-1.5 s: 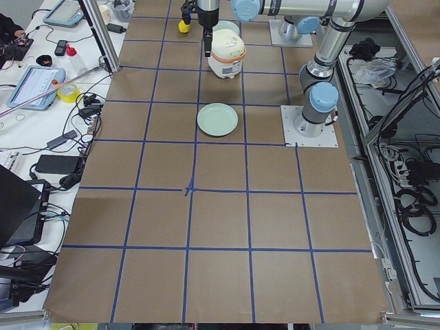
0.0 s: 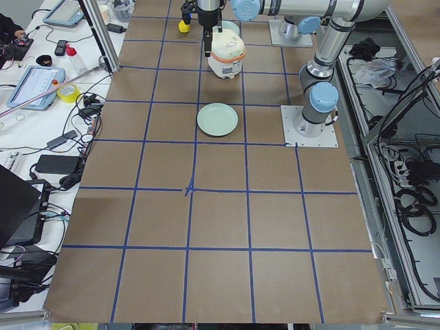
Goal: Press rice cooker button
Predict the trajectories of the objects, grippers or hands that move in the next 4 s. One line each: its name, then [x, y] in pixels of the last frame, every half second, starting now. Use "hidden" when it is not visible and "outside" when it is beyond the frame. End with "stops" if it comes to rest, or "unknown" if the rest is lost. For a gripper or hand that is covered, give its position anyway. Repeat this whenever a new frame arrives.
white rice cooker lid: [228, 43] [228, 43] [228, 43] [229, 40] [232, 36] stops

